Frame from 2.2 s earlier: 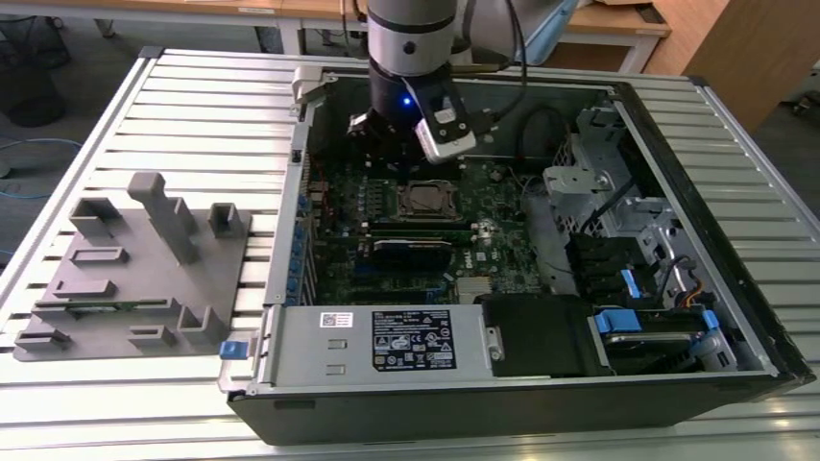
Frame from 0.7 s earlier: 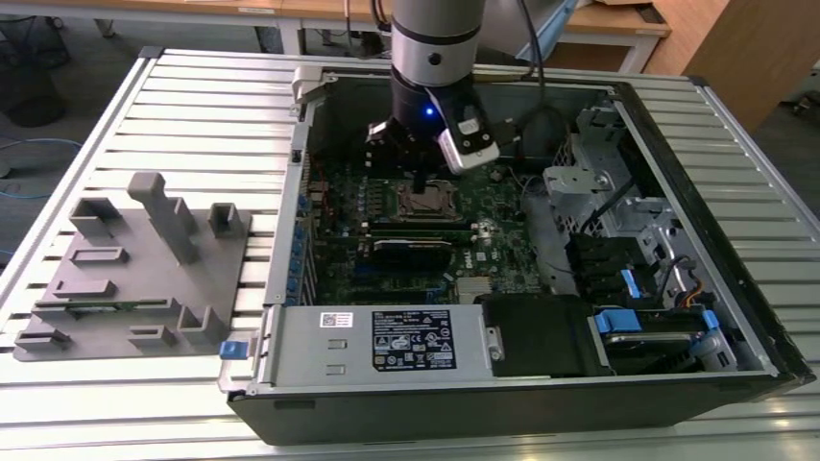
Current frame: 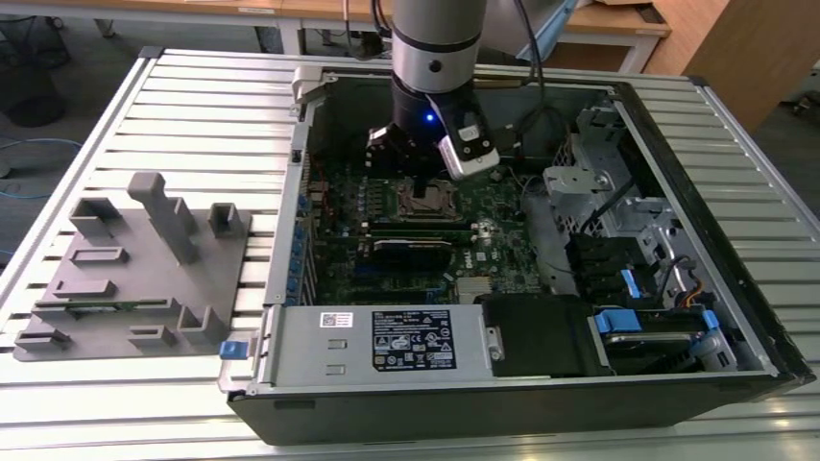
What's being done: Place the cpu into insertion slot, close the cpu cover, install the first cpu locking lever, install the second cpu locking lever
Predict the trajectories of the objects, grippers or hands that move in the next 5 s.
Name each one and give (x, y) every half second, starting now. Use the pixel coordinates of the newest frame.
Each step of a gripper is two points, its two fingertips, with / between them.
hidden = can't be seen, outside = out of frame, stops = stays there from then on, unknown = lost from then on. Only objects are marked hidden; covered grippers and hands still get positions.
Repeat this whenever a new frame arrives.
gripper: (422, 204)/(421, 204) (421, 206)/(421, 206) (421, 210)/(420, 210) (418, 211)/(418, 211) (416, 215)/(415, 215) (415, 219)/(414, 219) (413, 223)/(413, 223) stops

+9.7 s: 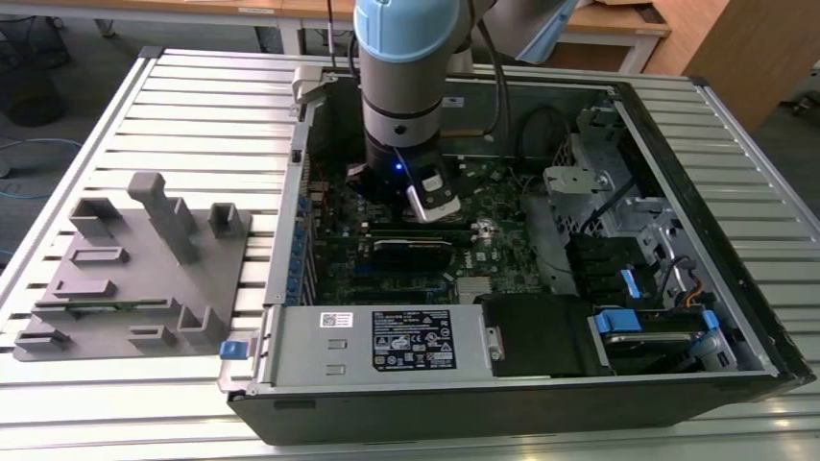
gripper: (400, 226)/(400, 226) (400, 226)/(400, 226) (400, 226)/(400, 226) (399, 226)/(399, 226) (399, 226)/(398, 226) (398, 227)/(398, 227) (398, 227)/(398, 226) (399, 222)/(398, 222) (399, 216)/(399, 216) (400, 213)/(399, 213) (410, 213)/(409, 213)

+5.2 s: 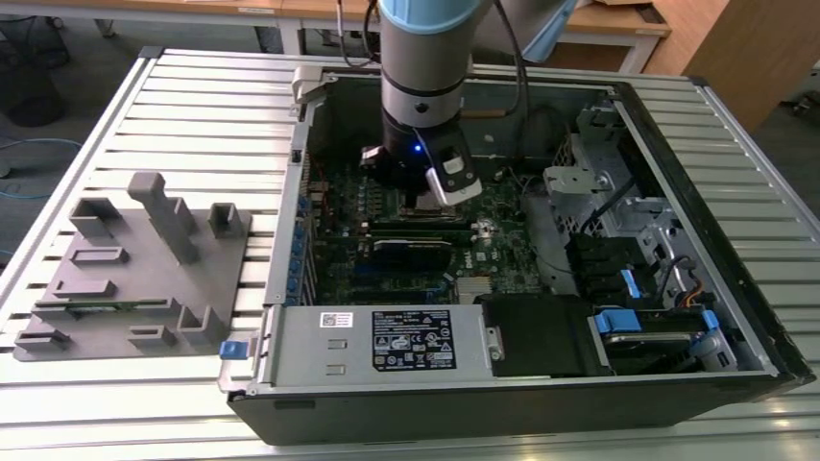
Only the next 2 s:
gripper: (415, 213)/(414, 213) (423, 213)/(422, 213) (425, 209)/(424, 209) (426, 203)/(426, 203) (430, 200)/(430, 200)

